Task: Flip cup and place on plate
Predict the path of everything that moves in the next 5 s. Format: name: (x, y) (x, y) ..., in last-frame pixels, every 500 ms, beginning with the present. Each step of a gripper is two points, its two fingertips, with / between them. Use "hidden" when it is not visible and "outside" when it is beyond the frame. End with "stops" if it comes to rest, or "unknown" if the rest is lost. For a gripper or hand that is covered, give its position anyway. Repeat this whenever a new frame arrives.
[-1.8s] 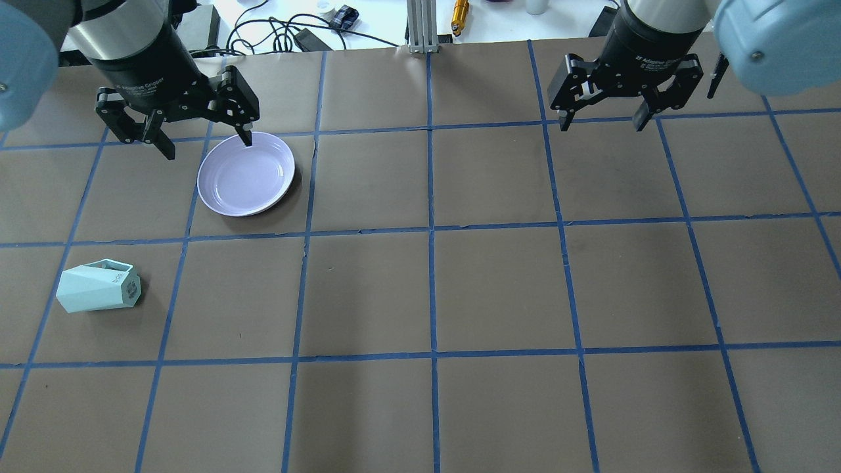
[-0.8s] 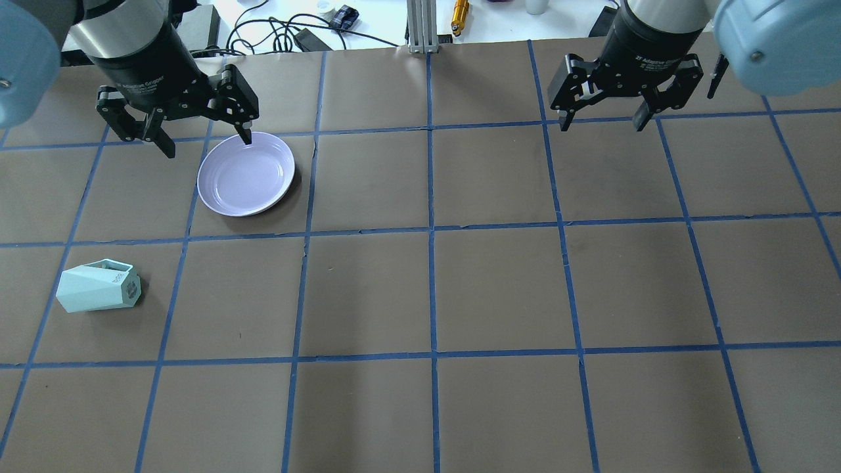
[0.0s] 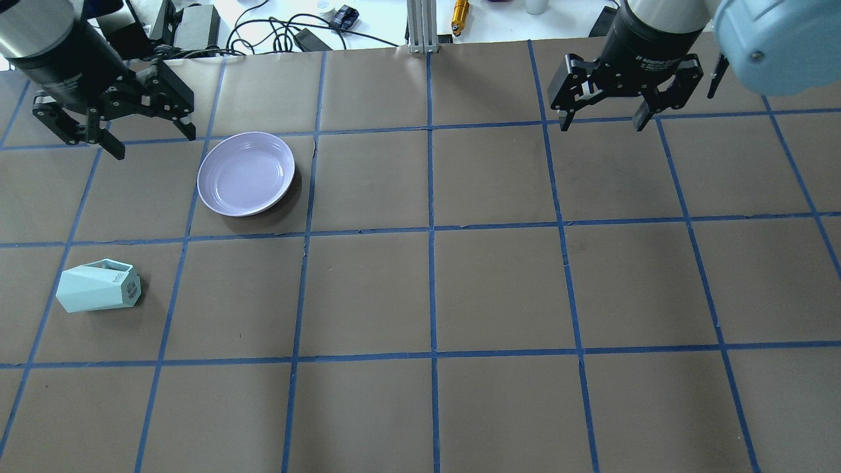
mint green faceted cup: (100, 286) (100, 286) (100, 286) (100, 286) (100, 286) (100, 286) (100, 286) (98, 282) (84, 272) (69, 242) (108, 195)
robot's left gripper: (130, 165)/(196, 146) (64, 187)/(123, 164) (28, 217)/(76, 191) (10, 250)/(45, 228) (25, 274)/(47, 259) (55, 299)/(65, 287) (70, 303)/(72, 294) (72, 295)/(72, 294) (60, 283)/(60, 282) (43, 255)/(43, 255) (84, 200)/(85, 200)

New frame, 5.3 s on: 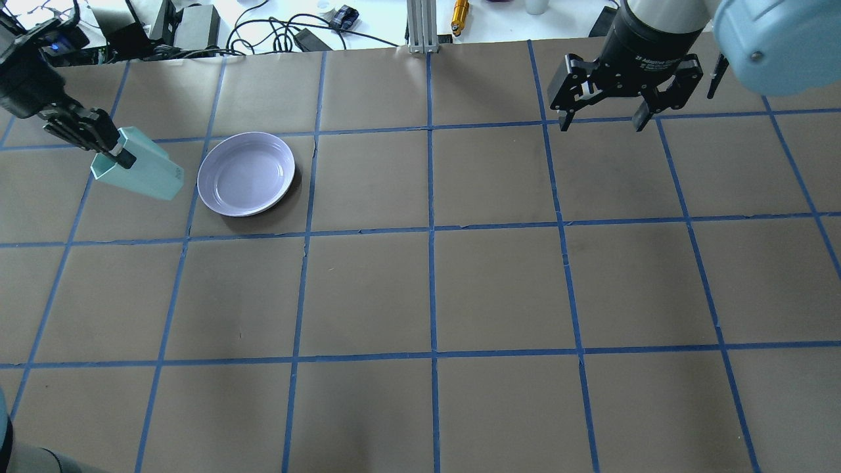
mint green faceted cup: (138, 166) (181, 162) (223, 158) (232, 164) (237, 169) stops
robot's left gripper: (129, 175)/(130, 175) (189, 154)/(191, 155) (225, 164)/(227, 164) (236, 169)/(238, 170) (240, 174)/(242, 174) (238, 172)/(245, 176) (206, 146)/(244, 161) (179, 145)/(233, 149) (175, 176)/(237, 172) (185, 178)/(252, 168) (188, 173)/(257, 161)

